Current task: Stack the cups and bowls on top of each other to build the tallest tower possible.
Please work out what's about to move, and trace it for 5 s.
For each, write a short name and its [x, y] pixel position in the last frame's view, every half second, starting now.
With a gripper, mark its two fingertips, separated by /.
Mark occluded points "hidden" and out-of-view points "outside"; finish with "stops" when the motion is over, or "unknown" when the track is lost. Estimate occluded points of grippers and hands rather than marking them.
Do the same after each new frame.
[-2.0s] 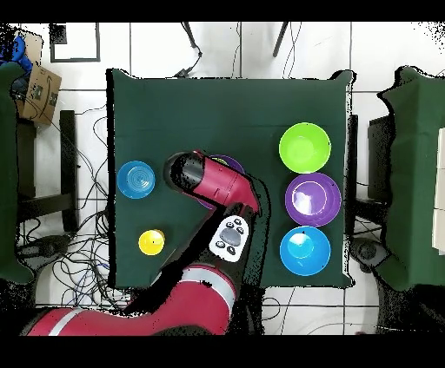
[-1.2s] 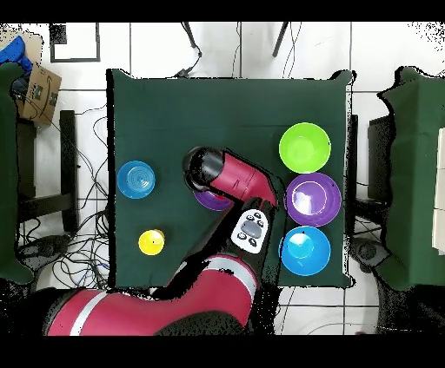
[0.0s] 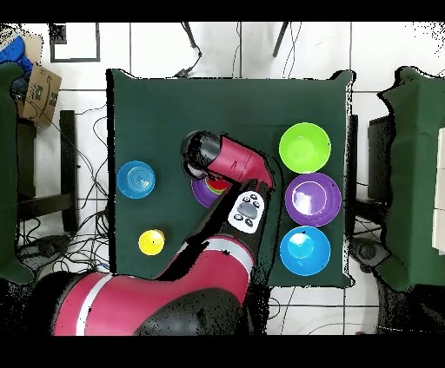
gripper: [214, 167]/[214, 167] [211, 163]/[211, 163] [211, 162]/[211, 162] [211, 163]/[211, 163] [210, 163]/[210, 163] [210, 164]/[210, 164] [211, 168]/[211, 168] [211, 167]/[211, 167] [210, 167]/[210, 167] [206, 163]/[214, 173] [205, 163]/[213, 173]

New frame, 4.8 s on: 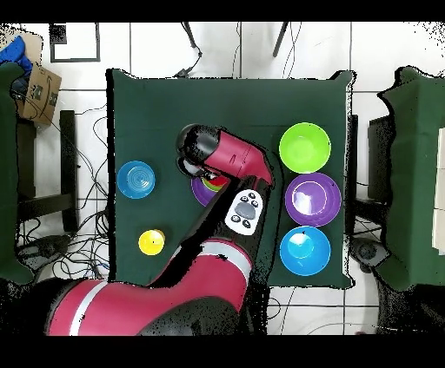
gripper: [205, 163]/[214, 173] [205, 163]/[213, 173] [206, 160]/[215, 170] [203, 150]/[213, 160] [194, 126]/[205, 137] [184, 110]/[195, 120] [180, 111]/[190, 120] [178, 110]/[188, 118] [171, 100]/[181, 109] [165, 82]/[177, 91] [174, 81]/[185, 91]

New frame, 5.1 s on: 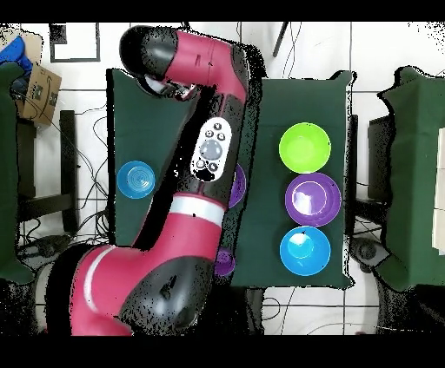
gripper: [178, 82]/[189, 92] [216, 97]/[225, 111] [235, 119]/[244, 133] [242, 146]/[252, 158] [240, 169]/[250, 180] [242, 183]/[251, 194] [252, 195]/[262, 205] [256, 197]/[265, 207] [251, 192]/[261, 202] [266, 188]/[276, 197] [278, 179]/[290, 189]

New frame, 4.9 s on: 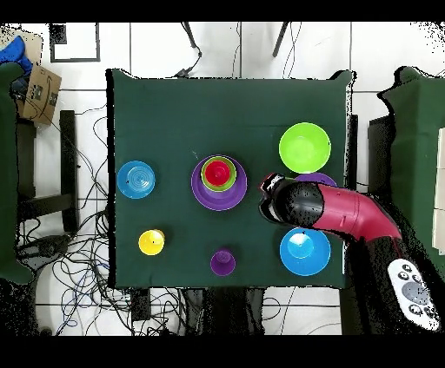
blue bowl: [305, 251] [305, 251] [305, 251] [305, 251] [305, 251] [305, 251] [305, 251] [300, 253] [293, 259] [288, 262] [293, 260]
gripper: [275, 184]/[286, 193] [279, 178]/[290, 187] [275, 190]/[286, 198] [272, 200]/[283, 207] [276, 199]/[288, 207] [274, 210]/[286, 217] [270, 227]/[282, 234] [273, 242]/[285, 248] [267, 252]/[278, 256] stops

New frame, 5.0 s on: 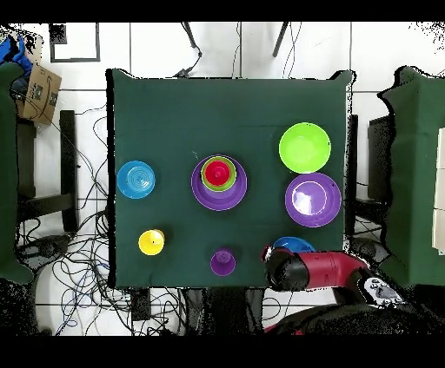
blue bowl: [294, 260] [311, 257] [310, 256] [310, 256] [313, 256] [317, 256] [317, 255] [314, 252] [301, 245] [290, 228] [293, 196]
gripper: [270, 250]/[282, 255] [281, 245]/[293, 250] [286, 232]/[298, 237] [284, 233]/[296, 238] [294, 237]/[295, 237] [300, 236]/[300, 236] [300, 235]/[300, 235] [299, 235]/[299, 235] [283, 226]/[283, 226] [271, 208]/[271, 208] [270, 181]/[270, 181]

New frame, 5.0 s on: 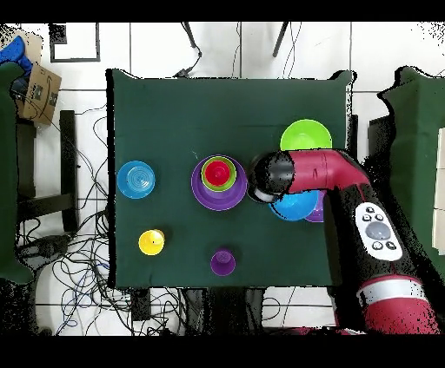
blue bowl: [293, 196] [291, 176] [270, 164] [243, 160] [222, 163] [230, 159] [235, 156] [237, 156] [233, 158] [228, 163] [232, 164]
gripper: [270, 181]/[270, 181] [268, 162]/[268, 162] [247, 148]/[247, 148] [216, 148]/[216, 148] [199, 154]/[199, 154] [208, 152]/[208, 152] [212, 147]/[212, 147] [210, 140]/[210, 140] [209, 141]/[209, 141] [209, 149]/[209, 149] [214, 151]/[214, 151]

